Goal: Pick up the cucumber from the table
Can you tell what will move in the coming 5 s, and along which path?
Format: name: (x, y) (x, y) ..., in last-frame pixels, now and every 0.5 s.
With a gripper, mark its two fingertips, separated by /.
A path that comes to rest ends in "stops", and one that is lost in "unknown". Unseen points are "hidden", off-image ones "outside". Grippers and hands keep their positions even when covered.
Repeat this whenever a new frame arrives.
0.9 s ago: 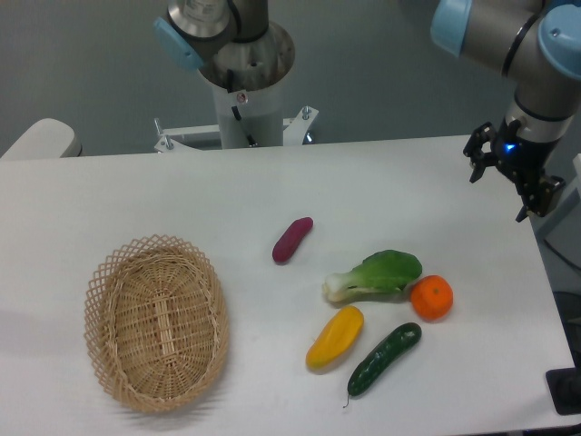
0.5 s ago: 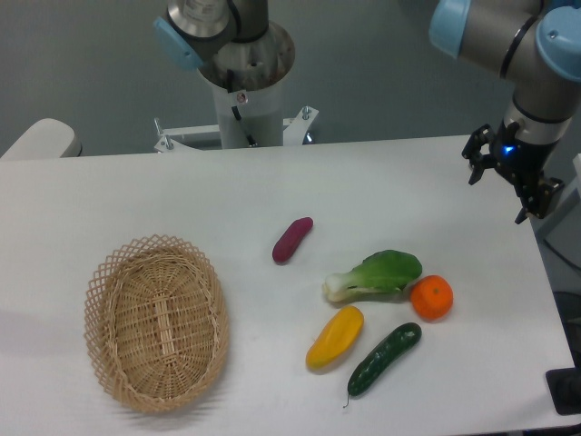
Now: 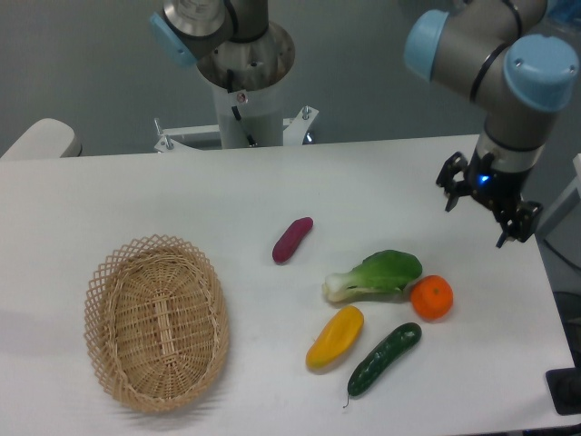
dark green cucumber: (384, 358) (384, 358) (384, 358) (384, 358) (384, 358) (384, 358) (384, 358) (384, 358) (383, 361) (387, 365) (393, 347)
gripper: (498, 242)/(452, 209) (468, 274)/(417, 247) (434, 318)/(381, 297) (436, 344)/(390, 313) (435, 344)/(397, 308) (432, 350)/(393, 316) (430, 353)/(392, 319) (419, 358)/(380, 325) (410, 358)/(383, 335) (404, 354)/(392, 343) (418, 344)/(405, 333)

